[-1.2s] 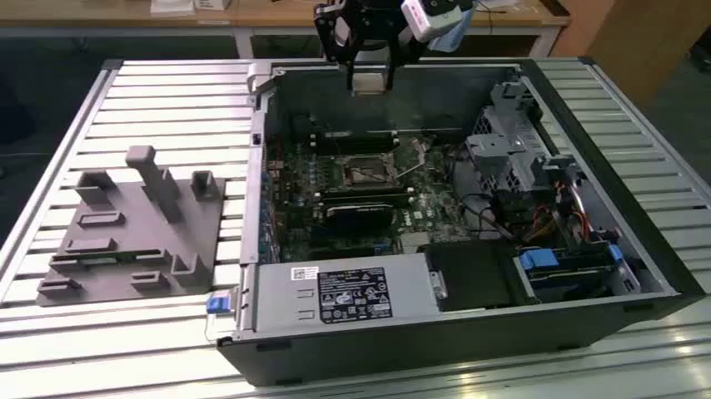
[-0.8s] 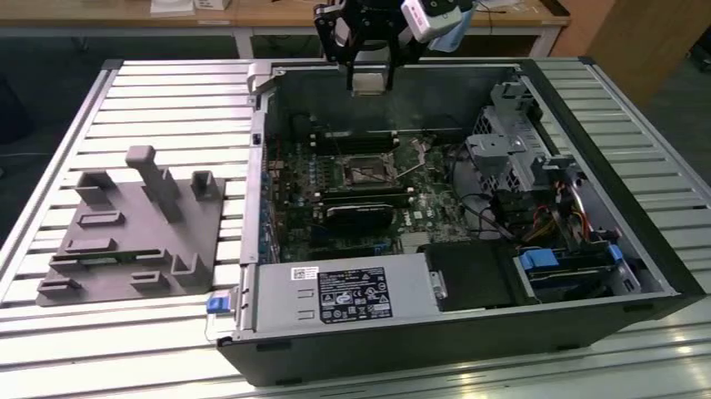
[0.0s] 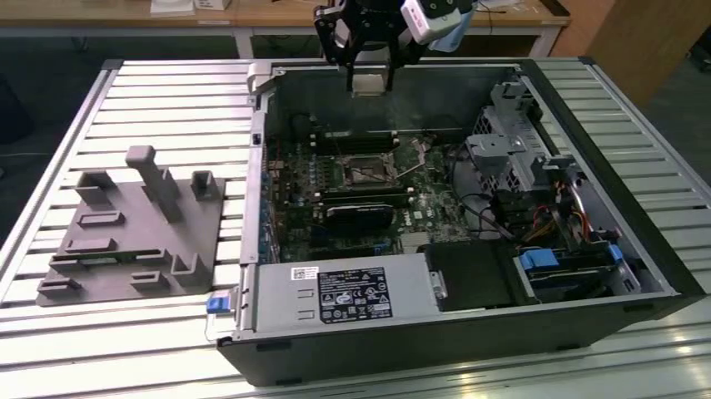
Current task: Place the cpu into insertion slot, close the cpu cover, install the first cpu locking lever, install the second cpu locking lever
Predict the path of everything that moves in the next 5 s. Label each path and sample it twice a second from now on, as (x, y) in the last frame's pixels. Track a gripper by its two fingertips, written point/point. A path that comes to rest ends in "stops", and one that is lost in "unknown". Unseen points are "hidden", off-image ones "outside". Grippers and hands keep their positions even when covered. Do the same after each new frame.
silver square CPU: (369, 85) (369, 87) (368, 88) (368, 89) (368, 90) (368, 91) (368, 92) (367, 95) (367, 97) stops

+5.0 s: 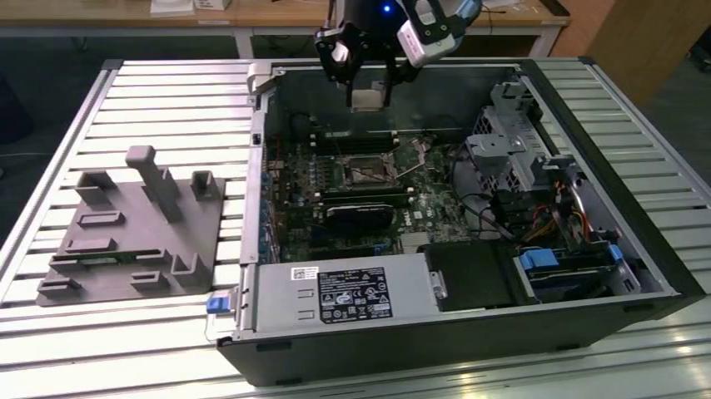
silver square CPU: (367, 101) (366, 104) (366, 108) (366, 112) (366, 115) (366, 119) (366, 124) (367, 128) (368, 132) (370, 137) (370, 141)
gripper: (384, 112)/(353, 113) (384, 114)/(353, 115) (383, 117)/(353, 117) (382, 121)/(353, 121) (382, 125)/(352, 126) (381, 129)/(352, 130) (381, 133)/(353, 133) (383, 136)/(354, 137) (384, 140)/(357, 141) (385, 144)/(357, 145) (384, 148)/(357, 149)

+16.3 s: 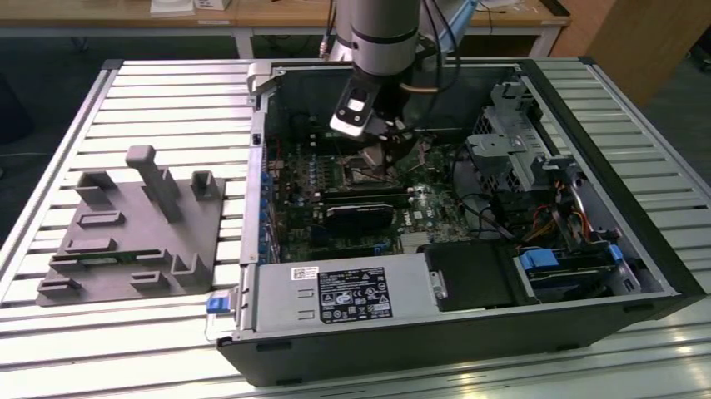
gripper: (388, 171)/(373, 153) (388, 173)/(375, 155) (387, 175)/(377, 156) (387, 177)/(378, 157) (386, 178)/(380, 158) (384, 179)/(380, 159) (381, 179)/(377, 158) (380, 179)/(375, 159) stops

